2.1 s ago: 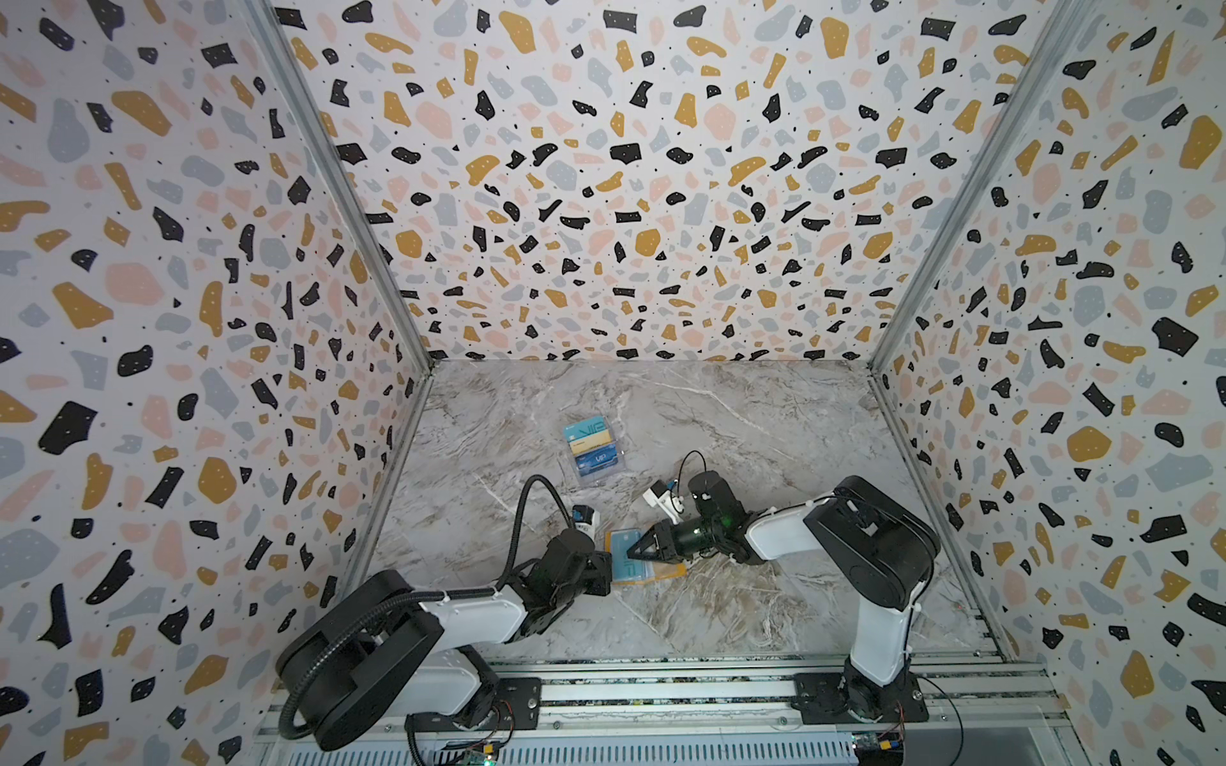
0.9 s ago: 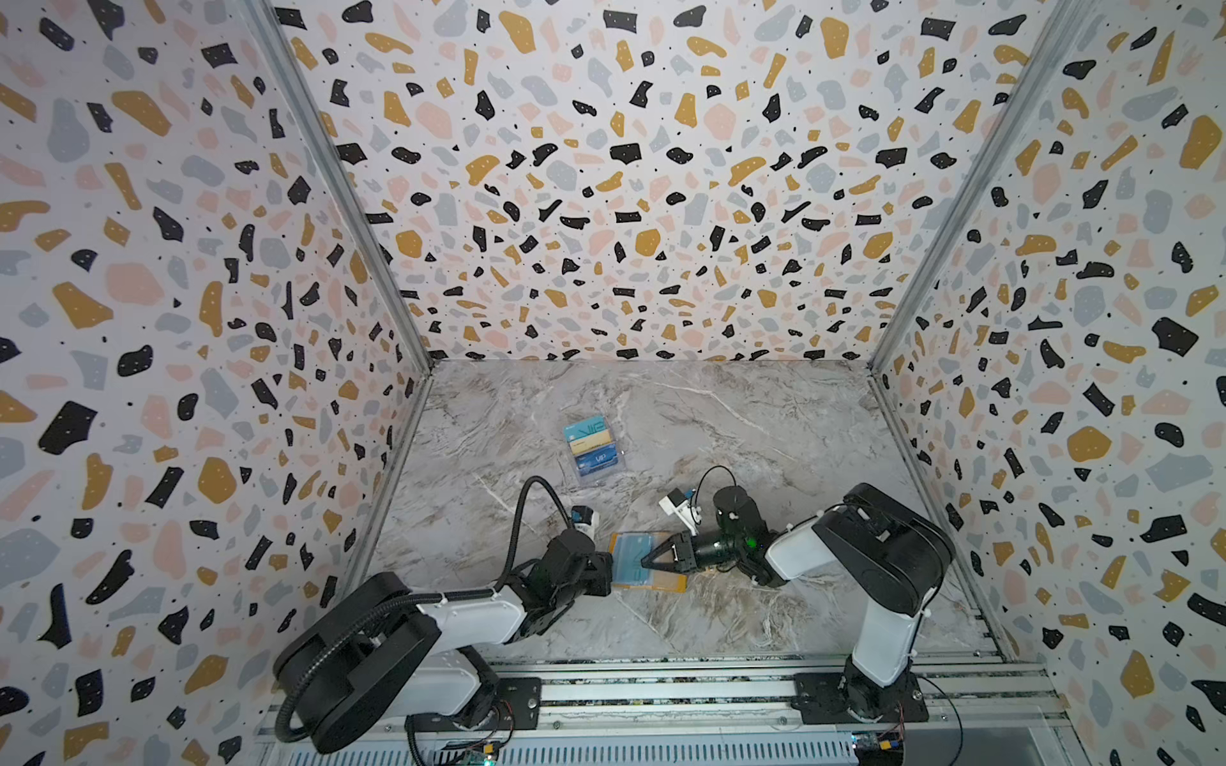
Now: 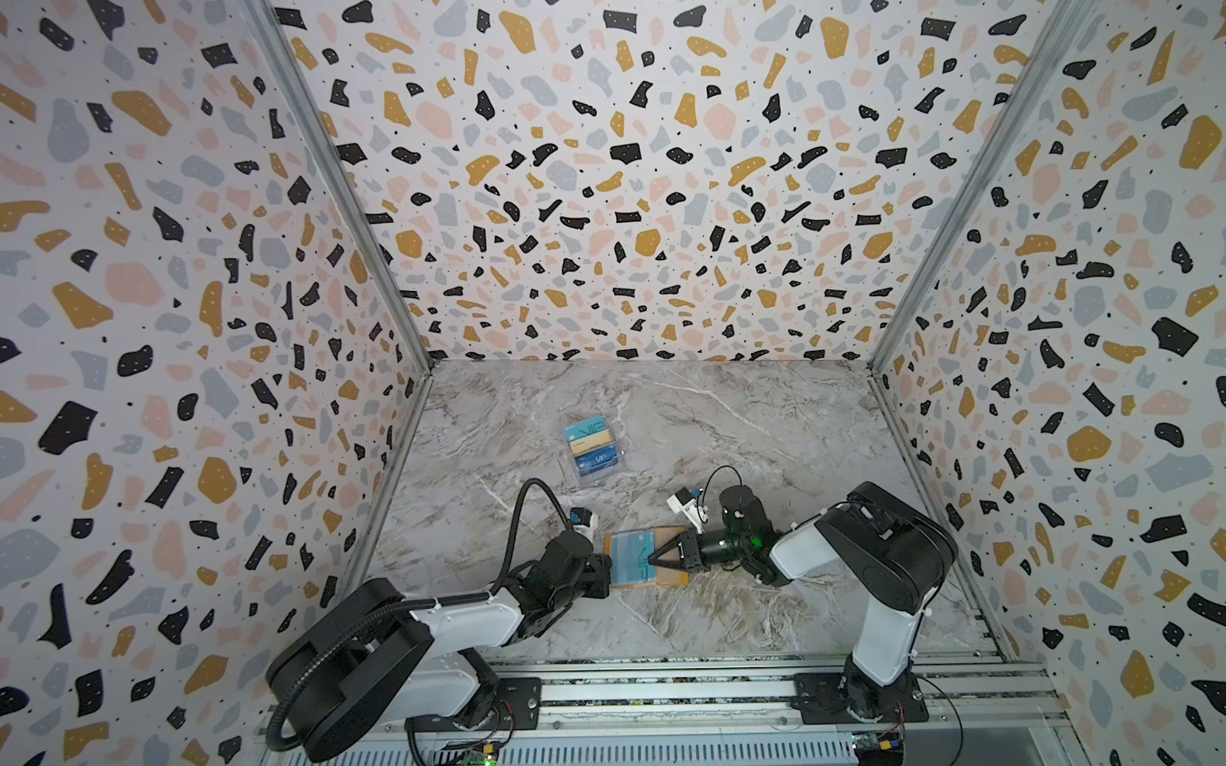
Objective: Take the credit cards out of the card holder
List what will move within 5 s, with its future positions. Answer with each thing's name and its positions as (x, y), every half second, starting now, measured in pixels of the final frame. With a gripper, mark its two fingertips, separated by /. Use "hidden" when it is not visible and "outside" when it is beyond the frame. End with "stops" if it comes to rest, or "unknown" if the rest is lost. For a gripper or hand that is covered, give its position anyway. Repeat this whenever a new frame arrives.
teal VIP credit card: (638, 555) (656, 548) (670, 539) (675, 531) (673, 531) (666, 547) (663, 553) (662, 550) (659, 538) (643, 513) (631, 495)
robot's left gripper: (608, 563)/(608, 563) (606, 566)/(606, 566) (605, 568)/(607, 568) (602, 548)/(629, 551) (629, 518)/(652, 531) (651, 529)/(666, 546) (660, 533)/(666, 542) (662, 536)/(663, 537) (655, 519)/(655, 519) (630, 499)/(630, 499) (606, 483)/(606, 483)
robot's right gripper: (651, 557)/(651, 558) (667, 549)/(667, 549) (685, 539)/(685, 539) (691, 533)/(691, 533) (690, 535)/(690, 535) (682, 555)/(682, 555) (679, 556)/(679, 556) (679, 557)/(679, 556) (684, 543)/(683, 536) (691, 535)/(692, 518) (675, 512)/(676, 503)

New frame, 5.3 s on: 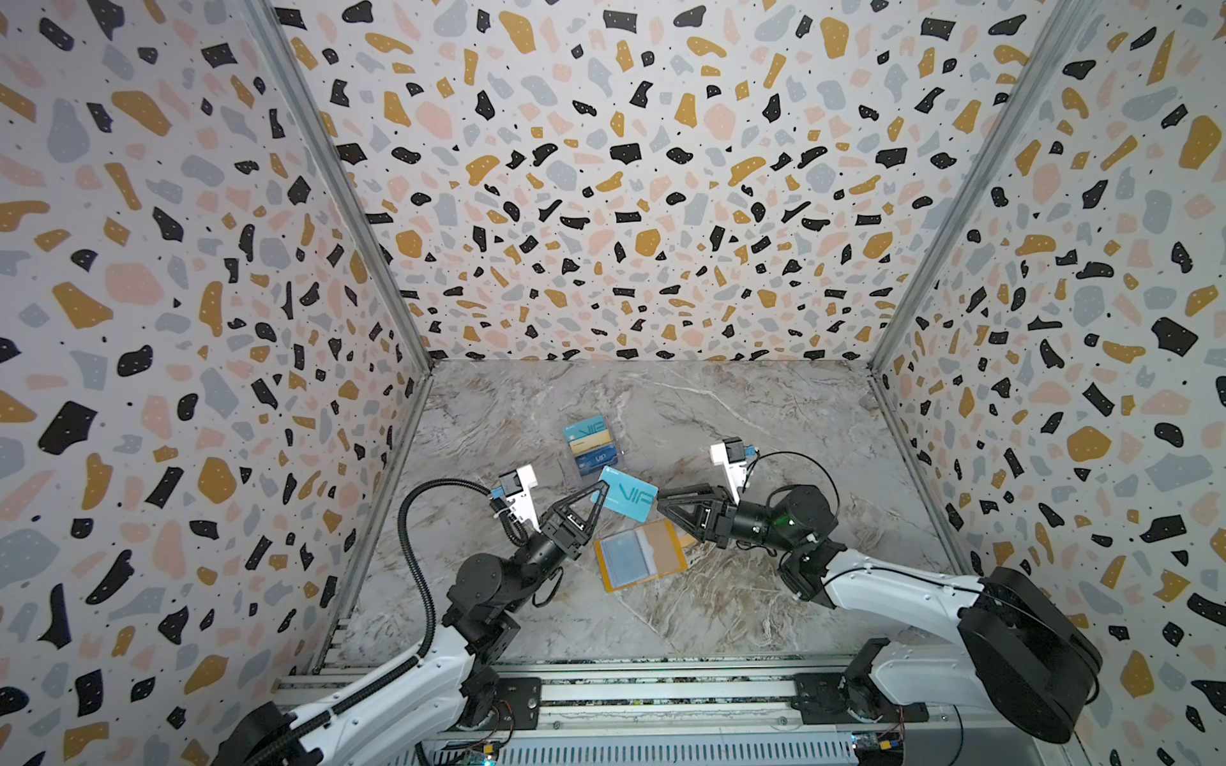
teal VIP credit card: (628, 494) (626, 490) (625, 494) (642, 486) (661, 494) (656, 531) (647, 548) (646, 547) (648, 541) (640, 521) (619, 479)
robot's left gripper: (604, 482)/(604, 482) (604, 480)/(604, 480) (601, 484)/(601, 484) (594, 492)/(610, 492) (605, 486)/(635, 498) (629, 498)/(649, 524) (642, 538)/(649, 555) (645, 545)/(648, 553) (647, 548)/(647, 549) (646, 535)/(646, 535) (619, 478)/(619, 478)
robot's right gripper: (659, 504)/(658, 497) (642, 508)/(641, 502) (638, 507)/(638, 507) (658, 498)/(658, 498) (679, 496)/(679, 496) (675, 539)/(675, 539) (661, 552)/(661, 552) (660, 549)/(660, 549) (658, 545)/(658, 545) (668, 551)/(670, 533) (691, 531)/(707, 507)

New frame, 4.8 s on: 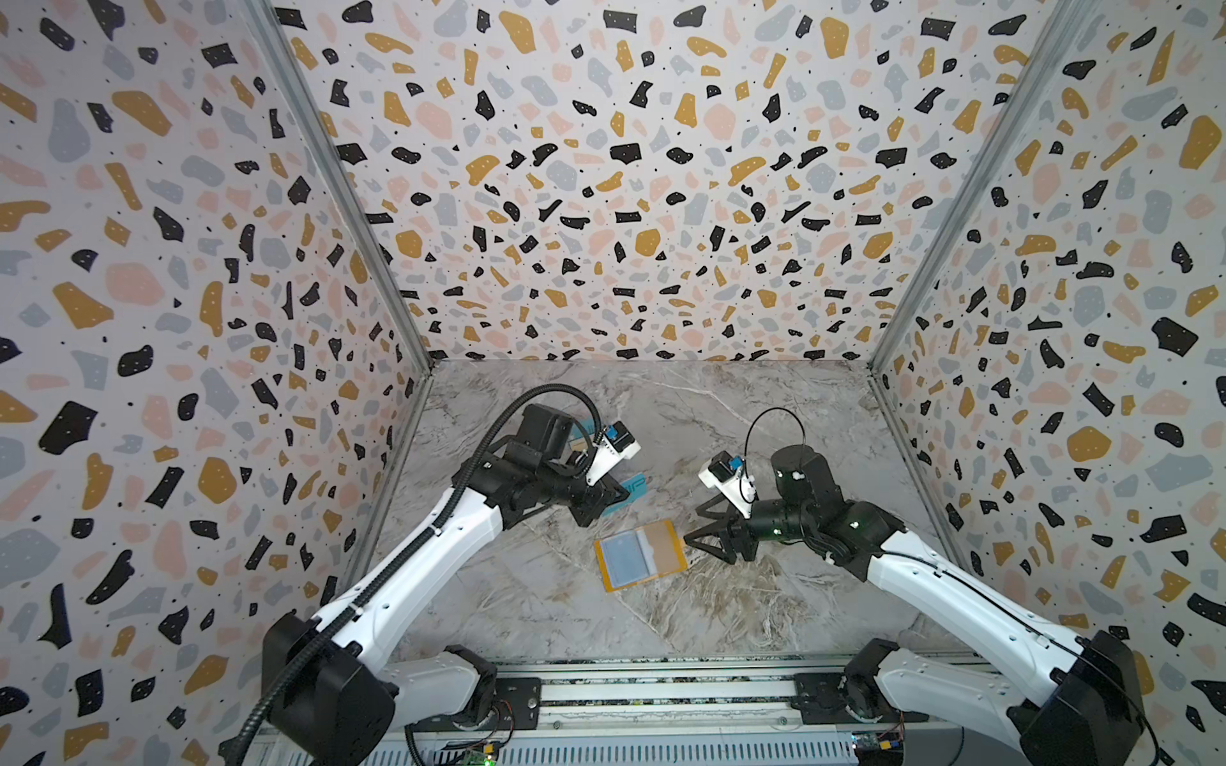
teal VIP credit card: (625, 492) (607, 452) (588, 429) stops
robot's left gripper: (626, 495)/(626, 495) (609, 452)/(609, 452) (596, 432)/(596, 432) (593, 413)/(593, 413) (590, 421)/(590, 421) (589, 422)/(589, 422) (588, 424)/(588, 424) (589, 427)/(589, 427) (587, 429)/(588, 431) (586, 426)/(589, 431) (583, 416)/(589, 424)
robot's right gripper: (685, 539)/(696, 514) (700, 521)/(725, 497) (706, 520)/(735, 499) (706, 517)/(736, 496) (707, 516)/(737, 495) stops

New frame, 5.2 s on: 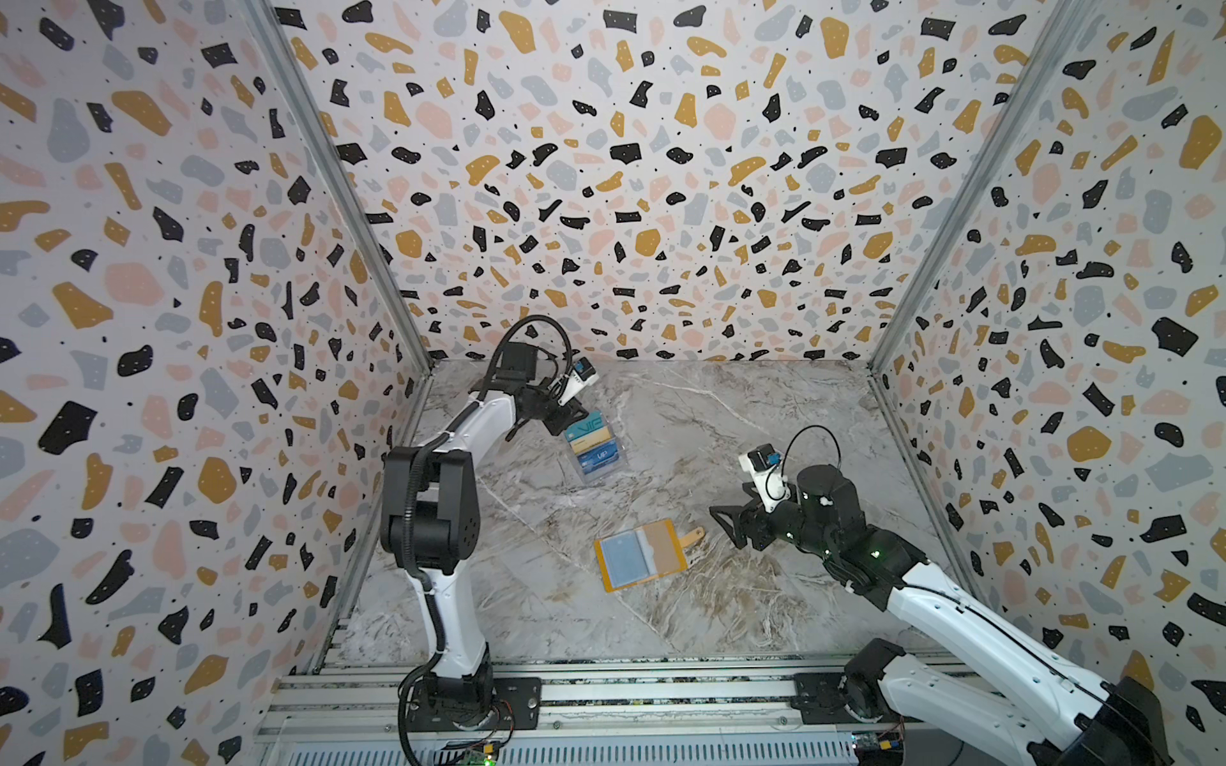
robot's left gripper: (581, 406)/(588, 415) (549, 397)/(562, 404) (579, 473)/(591, 477) (596, 549)/(597, 550) (600, 565)/(600, 565) (604, 567)/(604, 567) stops
robot's right gripper: (711, 509)/(742, 489) (709, 513)/(739, 495) (680, 511)/(709, 491) (661, 528)/(693, 511) (634, 542)/(663, 526) (621, 551)/(647, 536) (615, 563)/(639, 547) (613, 566)/(636, 551) (607, 564)/(632, 548) (612, 560)/(632, 547) (618, 554)/(635, 544)

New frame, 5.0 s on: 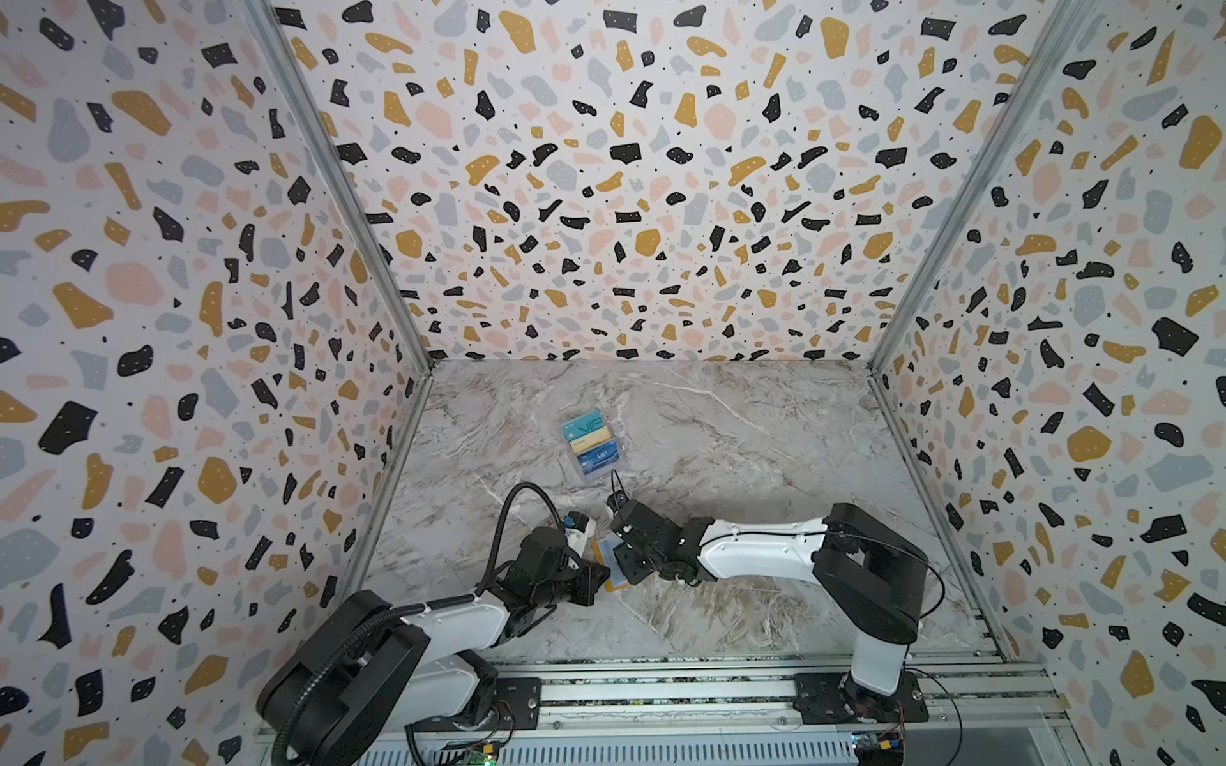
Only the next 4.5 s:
robot's right gripper: (618, 554)/(635, 544) (631, 549)/(648, 540) (645, 541)/(661, 533) (656, 535)/(672, 529) (620, 561)/(644, 545) (616, 571)/(641, 553) (621, 561)/(641, 549) (639, 549)/(656, 540) (657, 544)/(673, 537) (668, 537)/(683, 531)

